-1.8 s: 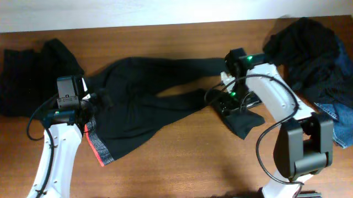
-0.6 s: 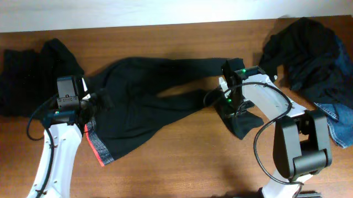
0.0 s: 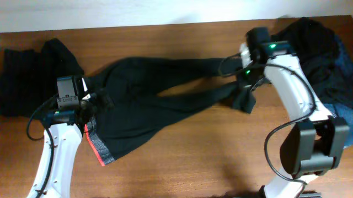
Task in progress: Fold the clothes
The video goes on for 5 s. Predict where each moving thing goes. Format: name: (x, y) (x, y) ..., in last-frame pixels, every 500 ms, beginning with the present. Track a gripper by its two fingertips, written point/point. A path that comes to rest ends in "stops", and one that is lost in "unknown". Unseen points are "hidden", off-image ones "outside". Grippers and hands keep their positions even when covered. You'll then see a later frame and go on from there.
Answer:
robot's left gripper: (83, 110)/(108, 97) (83, 110)/(108, 98) (83, 112)/(108, 99) (81, 112)/(106, 100) (81, 112)/(106, 100) (81, 112)/(106, 100) (81, 113)/(106, 100) (82, 115)/(106, 103) (97, 123)/(111, 116) (111, 125)/(111, 125) (111, 115)/(111, 115)
robot's right gripper: (245, 85)/(245, 85) (244, 83)/(268, 84) (246, 100)/(264, 101) (244, 110)/(258, 112) (254, 108)/(255, 108) (266, 83)/(267, 83) (262, 80)/(290, 80) (248, 89)/(272, 92) (242, 86)/(266, 88) stops

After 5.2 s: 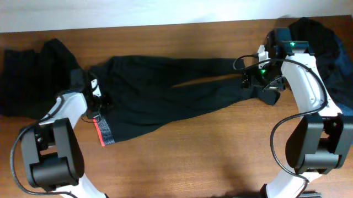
robot's left gripper: (110, 111)/(110, 111) (97, 116)/(97, 116) (97, 119)/(97, 119) (109, 108)/(109, 108) (117, 99)/(117, 99) (116, 91)/(116, 91) (110, 80)/(118, 79) (108, 80)/(117, 80) (110, 83)/(119, 83) stops
robot's right gripper: (243, 86)/(266, 88) (242, 84)/(266, 86) (242, 83)/(265, 84) (241, 83)/(266, 84) (241, 83)/(266, 84) (244, 87)/(269, 91) (243, 88)/(267, 91) (256, 97)/(275, 105) (256, 96)/(269, 102) (257, 98)/(259, 99) (267, 79)/(267, 79)

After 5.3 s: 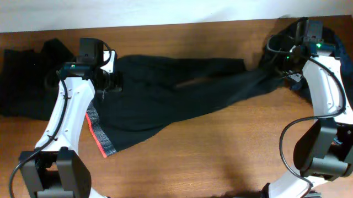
black leggings with red-trimmed waistband: (157, 95) (158, 95) (158, 95) (158, 95) (158, 95) (158, 95) (158, 95) (158, 95) (157, 96) (151, 101) (151, 101)
robot's left gripper: (111, 84)/(120, 83) (111, 85)/(120, 84) (111, 84)/(120, 83) (111, 84)/(120, 83) (110, 85)/(119, 84) (109, 99)/(118, 97) (121, 136)/(129, 133) (121, 143)/(129, 140) (110, 145)/(118, 142) (87, 152)/(98, 146) (74, 159)/(98, 146)
robot's right gripper: (275, 66)/(282, 71) (268, 74)/(286, 83) (251, 81)/(251, 81) (244, 93)/(244, 93) (244, 95)/(244, 95) (243, 97)/(243, 97) (241, 93)/(243, 93) (232, 93)/(252, 92) (230, 83)/(252, 83) (229, 79)/(252, 79) (229, 73)/(252, 72)

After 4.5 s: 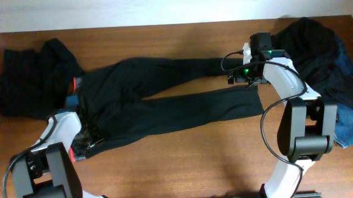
black leggings with red-trimmed waistband: (151, 101) (151, 101) (151, 101) (151, 101) (151, 101) (151, 101) (153, 101) (156, 101) (158, 101) stops
robot's left gripper: (87, 152)/(98, 146) (74, 159)/(98, 146) (86, 117)/(110, 107) (92, 99)/(117, 92) (92, 97)/(117, 91) (92, 97)/(117, 91) (92, 97)/(117, 91) (92, 97)/(117, 91) (92, 97)/(118, 91) (94, 97)/(120, 91) (98, 92)/(118, 90)
robot's right gripper: (229, 79)/(252, 79) (229, 73)/(252, 72) (229, 59)/(252, 57) (226, 65)/(245, 64) (227, 68)/(243, 67) (229, 68)/(244, 69) (237, 69)/(237, 69) (250, 52)/(250, 52) (263, 49)/(263, 49) (255, 34)/(271, 48) (234, 48)/(257, 54)

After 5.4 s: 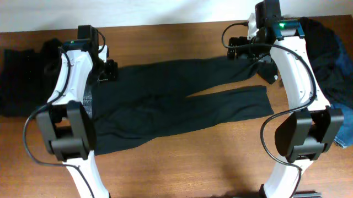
black leggings with red-trimmed waistband: (159, 101) (159, 101) (159, 101) (159, 101) (159, 101) (158, 101) (158, 101) (158, 101) (158, 96) (157, 93) (157, 93)
robot's left gripper: (99, 80)/(117, 77) (99, 83)/(99, 83) (101, 83)/(101, 83) (101, 79)/(102, 79) (99, 65)/(100, 65) (93, 67)/(100, 65) (87, 69)/(89, 68) (93, 80)/(93, 80) (91, 65)/(91, 65) (85, 61)/(93, 59) (78, 66)/(97, 61)
robot's right gripper: (229, 52)/(254, 55) (229, 58)/(254, 60) (229, 59)/(254, 60) (229, 64)/(255, 66) (229, 64)/(255, 66) (229, 64)/(255, 66) (229, 64)/(255, 66) (229, 64)/(255, 66) (229, 64)/(255, 66) (229, 62)/(255, 64) (233, 63)/(258, 65)

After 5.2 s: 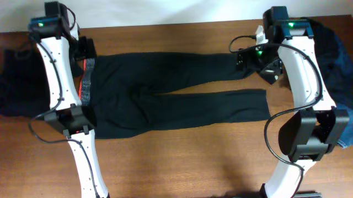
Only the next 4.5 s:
robot's left gripper: (75, 63)/(96, 57) (69, 40)/(95, 34) (76, 79)/(102, 74) (81, 100)/(106, 95) (91, 126)/(114, 121) (90, 136)/(113, 129) (93, 144)/(115, 136) (92, 157)/(114, 148) (84, 154)/(104, 143) (82, 148)/(102, 136)
robot's right gripper: (237, 68)/(262, 71) (263, 76)/(292, 82) (266, 77)/(296, 84) (258, 87)/(285, 93) (252, 97)/(278, 104) (255, 101)/(279, 109) (254, 101)/(278, 109) (255, 101)/(277, 109) (262, 113)/(262, 113) (260, 114)/(260, 114)

